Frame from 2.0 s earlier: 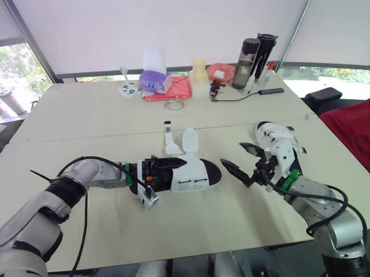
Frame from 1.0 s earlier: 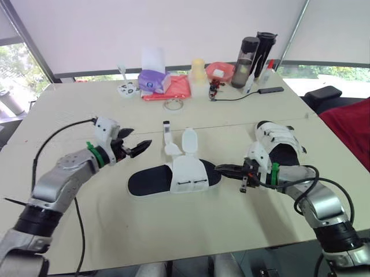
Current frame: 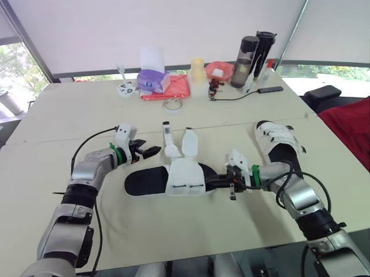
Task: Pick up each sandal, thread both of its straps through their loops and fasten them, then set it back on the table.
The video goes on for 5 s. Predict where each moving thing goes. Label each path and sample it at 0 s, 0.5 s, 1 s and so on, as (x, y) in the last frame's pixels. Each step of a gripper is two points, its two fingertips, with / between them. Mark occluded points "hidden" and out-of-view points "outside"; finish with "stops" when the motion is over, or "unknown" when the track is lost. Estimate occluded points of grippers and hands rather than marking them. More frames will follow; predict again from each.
white and black sandal: (173, 175) (169, 175) (166, 175) stops
left gripper: (146, 141)/(161, 148) (151, 144)/(165, 150) (159, 141)/(163, 140) (166, 131)/(170, 131) (169, 128)/(171, 128) (172, 136)/(173, 138) (174, 158)/(173, 160) (157, 150)/(160, 162) (143, 144)/(153, 160) (144, 179)/(154, 194) (161, 196)/(169, 210)
right gripper: (205, 181)/(206, 183) (199, 184)/(201, 186) (197, 183)/(198, 185) (195, 183)/(196, 185) (195, 183)/(196, 185) (194, 183)/(195, 185) (193, 184)/(195, 186) (193, 183)/(194, 186) (193, 183)/(194, 185) (193, 181)/(194, 184) (195, 180)/(197, 183)

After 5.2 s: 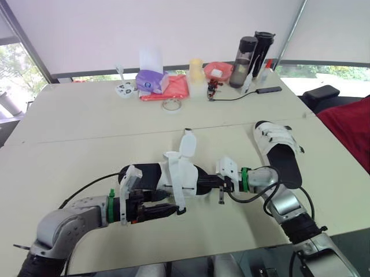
left gripper: (171, 193)/(180, 207) (171, 181)/(176, 190) (171, 169)/(173, 173) (171, 162)/(172, 164) (171, 159)/(172, 160) (173, 172)/(173, 174) (168, 179)/(169, 180) (156, 181)/(163, 193) (158, 201)/(165, 214) (168, 202)/(170, 206) (164, 218)/(165, 220)

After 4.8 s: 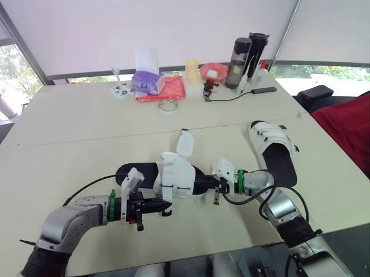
left gripper: (171, 203)/(172, 204) (154, 241)/(154, 242) (159, 207)/(162, 210) (164, 174)/(169, 178) (169, 148)/(176, 155) (176, 149)/(182, 164) (182, 150)/(188, 172) (184, 148)/(188, 166) (184, 144)/(186, 150) (180, 140)/(181, 141) (177, 139)/(178, 141)

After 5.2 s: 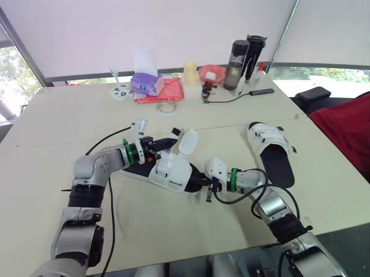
left gripper: (176, 140)/(177, 141) (182, 132)/(183, 133) (184, 127)/(185, 128) (183, 129)/(185, 131) (180, 131)/(186, 135) (178, 133)/(187, 138) (182, 140)/(186, 144) (185, 143)/(186, 146) (182, 134)/(184, 139) (179, 129)/(182, 133) (176, 136)/(180, 141)

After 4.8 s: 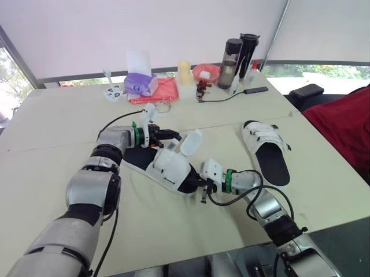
white and black sandal: (163, 166) (163, 167) (164, 166) (165, 167) (168, 169) (170, 172) stops
left gripper: (179, 134)/(182, 138) (171, 139)/(179, 145) (155, 145)/(159, 150) (145, 150)/(148, 155) (146, 154)/(151, 161) (147, 157)/(154, 167) (169, 136)/(173, 138) (189, 134)/(193, 134) (193, 128)/(196, 128) (194, 119)/(196, 120) (195, 125)/(195, 127)
right gripper: (186, 180)/(187, 182) (186, 180)/(187, 182) (187, 179)/(189, 181) (191, 177)/(192, 179) (197, 173)/(198, 176) (203, 170)/(204, 173) (201, 177)/(202, 179) stops

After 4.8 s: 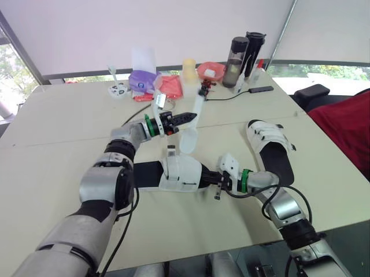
left gripper: (196, 114)/(197, 115) (193, 138)/(192, 140) (190, 138)/(187, 150) (174, 125)/(178, 144) (160, 133)/(173, 151) (174, 160)/(185, 177) (187, 158)/(196, 172) (195, 153)/(198, 157) (191, 167)/(192, 168) (190, 169)/(191, 171) (191, 165)/(192, 167)

